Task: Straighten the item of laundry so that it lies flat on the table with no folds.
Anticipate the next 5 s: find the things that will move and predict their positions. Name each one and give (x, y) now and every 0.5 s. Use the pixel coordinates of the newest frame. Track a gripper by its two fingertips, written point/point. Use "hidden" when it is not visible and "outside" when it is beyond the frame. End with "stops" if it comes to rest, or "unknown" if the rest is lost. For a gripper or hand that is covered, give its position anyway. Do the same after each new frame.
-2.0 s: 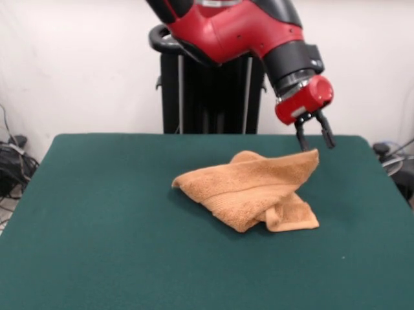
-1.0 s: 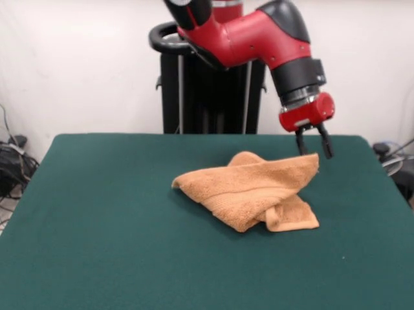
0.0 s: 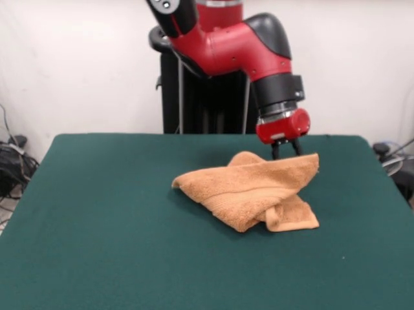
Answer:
black two-finger gripper: (278, 169)/(303, 165) (272, 169)/(298, 165) (281, 169)/(307, 165) (289, 167)/(316, 162) (297, 166)/(323, 162) (308, 162)/(335, 160) (311, 161)/(338, 160) (311, 161)/(338, 159) (312, 161)/(340, 160) (310, 163)/(339, 162) (303, 166)/(333, 166)

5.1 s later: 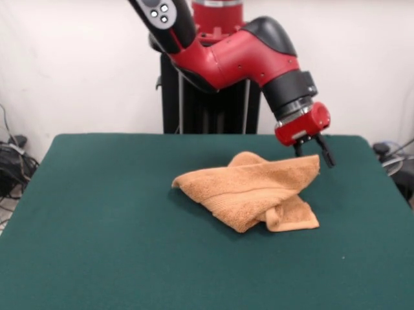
black two-finger gripper: (301, 167)/(332, 167) (295, 170)/(325, 169) (283, 177)/(308, 170) (283, 178)/(306, 170) (283, 172)/(305, 163) (269, 148)/(291, 143) (250, 106)/(273, 107) (264, 102)/(290, 104) (301, 105)/(328, 107) (305, 114)/(328, 118) (307, 118)/(327, 124)

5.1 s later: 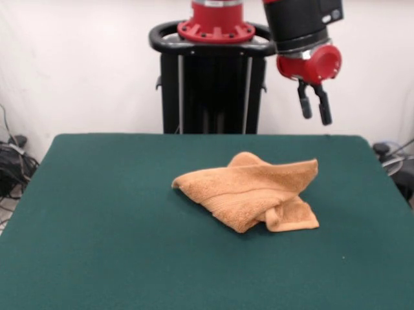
black two-finger gripper: (308, 118)/(327, 125) (302, 115)/(318, 121) (316, 115)/(332, 122) (303, 135)/(316, 144) (281, 154)/(290, 164) (277, 154)/(285, 165) (277, 150)/(286, 161) (279, 146)/(288, 157) (287, 147)/(295, 158) (304, 152)/(312, 163) (331, 150)/(339, 159)

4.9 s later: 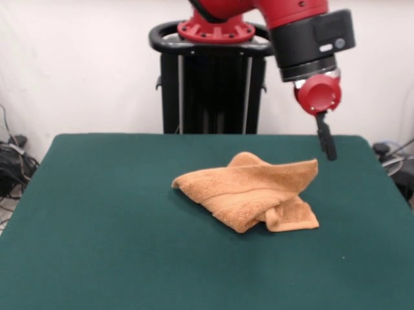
black two-finger gripper: (325, 151)/(332, 160) (354, 147)/(365, 156) (352, 147)/(363, 156) (340, 148)/(350, 157) (328, 151)/(337, 160) (319, 154)/(327, 164) (309, 155)/(317, 165) (299, 155)/(305, 166) (292, 156)/(296, 168) (299, 156)/(305, 167) (300, 156)/(307, 167)

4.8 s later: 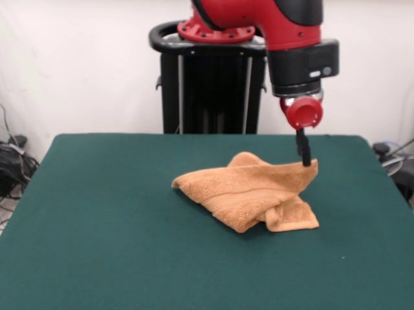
orange towel: (252, 192) (252, 192) (252, 192) (252, 192) (252, 192) (252, 192) (252, 192) (252, 191) (254, 185) (257, 166) (253, 133)
black two-finger gripper: (300, 156)/(307, 166) (300, 157)/(307, 168) (302, 158)/(309, 169) (303, 161)/(310, 173) (303, 164)/(310, 175) (305, 165)/(311, 176) (307, 168)/(310, 173) (308, 161)/(309, 163) (302, 138)/(304, 141) (283, 76)/(285, 78) (282, 39)/(284, 41)

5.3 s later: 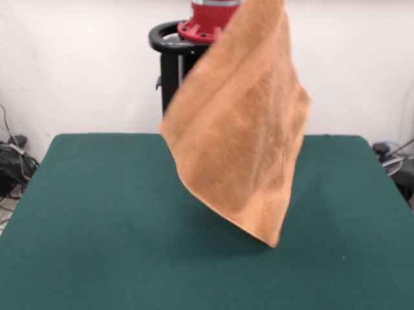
orange towel: (241, 114) (235, 92) (227, 110) (244, 101) (259, 120) (203, 121) (115, 111) (109, 92) (91, 98) (100, 87) (86, 86)

